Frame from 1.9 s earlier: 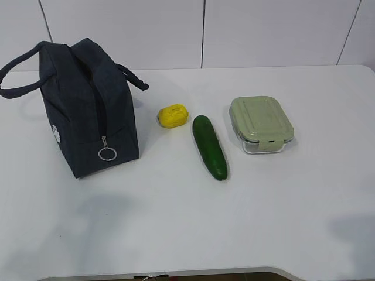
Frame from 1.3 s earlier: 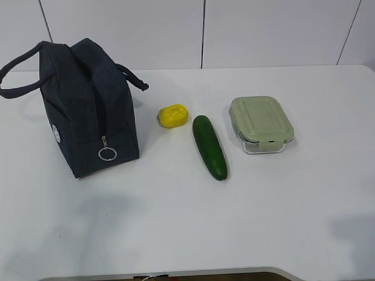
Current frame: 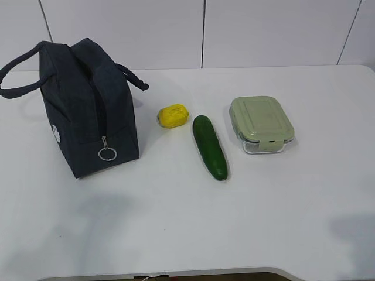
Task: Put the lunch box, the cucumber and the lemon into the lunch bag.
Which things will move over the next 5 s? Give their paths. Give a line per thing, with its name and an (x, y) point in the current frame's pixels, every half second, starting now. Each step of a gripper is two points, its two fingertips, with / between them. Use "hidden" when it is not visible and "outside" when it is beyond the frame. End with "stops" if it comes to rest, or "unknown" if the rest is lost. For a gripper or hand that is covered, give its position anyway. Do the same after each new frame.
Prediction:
robot's right gripper: outside outside outside outside (325, 33)/(352, 34) (310, 17)/(325, 33) (306, 37)/(317, 52) (302, 65)/(317, 76) (287, 94)/(301, 106) (281, 96)/(294, 108) (275, 106)/(288, 119)

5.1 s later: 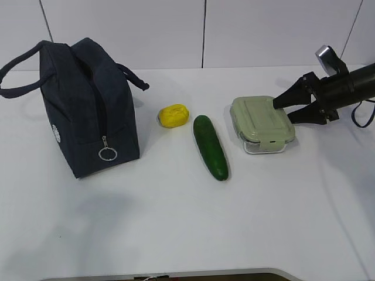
glass lunch box with green lid: (261, 124) (261, 124) (261, 124) (261, 124) (260, 124) (258, 124) (258, 124) (258, 124) (256, 120) (255, 116) (255, 110)
robot's right gripper: (275, 106)/(287, 119) (271, 106)/(284, 119) (265, 108)/(277, 121) (263, 108)/(275, 122) (265, 111)/(275, 122) (265, 111)/(274, 121) (265, 111)/(274, 120) (265, 111)/(274, 120) (265, 108)/(273, 118) (263, 103)/(271, 115) (264, 97)/(272, 109)

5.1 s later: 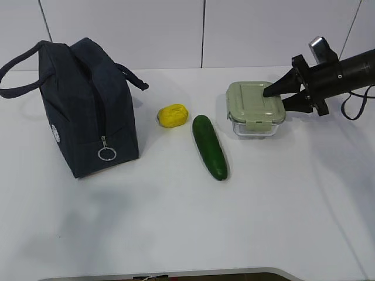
dark navy lunch bag: (87, 107) (87, 107) (87, 107) (87, 107) (87, 107) (88, 107) (89, 108) (84, 114) (75, 121) stops
glass lunch box with green lid: (255, 109) (256, 106) (256, 103) (256, 98) (257, 97) (257, 97) (259, 83) (237, 72) (203, 66) (176, 56) (147, 62)
robot's left gripper: outside outside outside (7, 76)/(27, 50) (39, 85)/(58, 60) (53, 101)/(70, 78) (64, 87)/(65, 85) (57, 82)/(58, 80) (41, 95)/(42, 94) stops
robot's right gripper: (265, 94)/(272, 106) (264, 93)/(272, 104) (265, 88)/(272, 100) (266, 83)/(273, 95) (266, 83)/(273, 95) (266, 83)/(273, 95) (269, 69)/(276, 82) (245, 56)/(252, 71) (215, 60)/(223, 75) (190, 12)/(198, 32) (132, 21)/(145, 43)

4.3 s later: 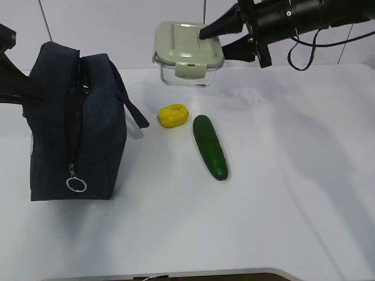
dark navy lunch bag: (76, 122) (77, 123) (77, 123) (78, 124) (83, 127) (89, 130) (84, 133) (79, 136) (78, 135) (76, 135) (75, 135)
glass lunch box with green lid: (188, 54) (160, 60) (131, 65) (103, 71) (103, 90) (105, 109) (99, 122) (96, 127) (92, 135) (86, 144) (88, 149)
robot's left gripper: (42, 97)/(44, 96) (43, 97)/(44, 96) (43, 97)/(44, 96) (47, 96)/(48, 95) (58, 87)/(59, 86) (64, 85)/(65, 84) (67, 83)/(68, 82) (67, 83)/(68, 82) (58, 97)/(59, 96) (57, 99)/(58, 99) (51, 101)/(52, 100)
robot's right gripper: (201, 36)/(209, 53) (156, 15)/(167, 36) (116, 32)/(131, 53) (117, 47)/(132, 65) (132, 63)/(149, 76) (99, 82)/(119, 93) (91, 97)/(111, 106) (87, 103)/(107, 112) (86, 108)/(107, 117) (82, 99)/(106, 108) (102, 81)/(125, 84)

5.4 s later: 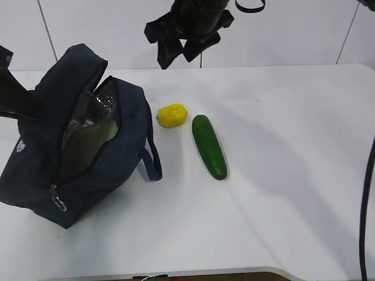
green cucumber: (210, 148) (210, 148) (210, 148) (210, 148) (210, 148) (209, 148) (210, 148) (211, 137) (206, 101) (162, 103) (129, 122)
robot's left gripper: (41, 113)/(42, 112) (37, 121)/(39, 120) (37, 121)/(38, 121) (37, 121)/(38, 121) (37, 121)/(38, 121) (37, 121)/(38, 121) (37, 121)/(38, 121) (37, 123)/(39, 123) (37, 125)/(39, 124) (38, 125)/(39, 125) (46, 117)/(47, 116)
robot's right gripper: (162, 65)/(184, 59) (188, 109)/(209, 101) (198, 117)/(224, 109) (193, 132)/(219, 126) (192, 140)/(217, 133) (190, 141)/(215, 135) (194, 140)/(212, 136) (195, 132)/(213, 126) (187, 91)/(207, 88) (137, 85)/(159, 90) (108, 100)/(130, 110)

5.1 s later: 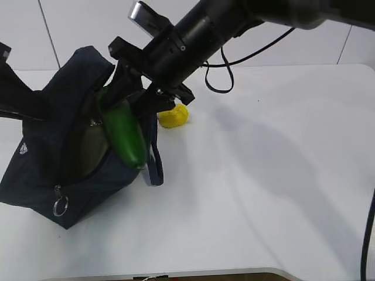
dark navy lunch bag: (77, 140) (77, 139) (78, 140) (78, 140) (74, 141) (61, 142) (54, 142) stops
green cucumber: (122, 127) (99, 109) (97, 119) (89, 120) (78, 128) hidden hidden hidden hidden hidden hidden
robot's left gripper: (48, 115)/(49, 114) (49, 113)/(49, 112) (49, 113)/(50, 112) (49, 113)/(50, 112) (37, 115)/(38, 115) outside outside stops
robot's right gripper: (104, 106)/(126, 117) (91, 78)/(110, 94) (88, 92)/(107, 106) (81, 92)/(108, 109) (96, 114)/(125, 121) (133, 92)/(161, 87) (168, 86)/(184, 66) (176, 111)/(176, 86) (171, 117)/(171, 91) (165, 119)/(168, 94) (167, 114)/(174, 90)

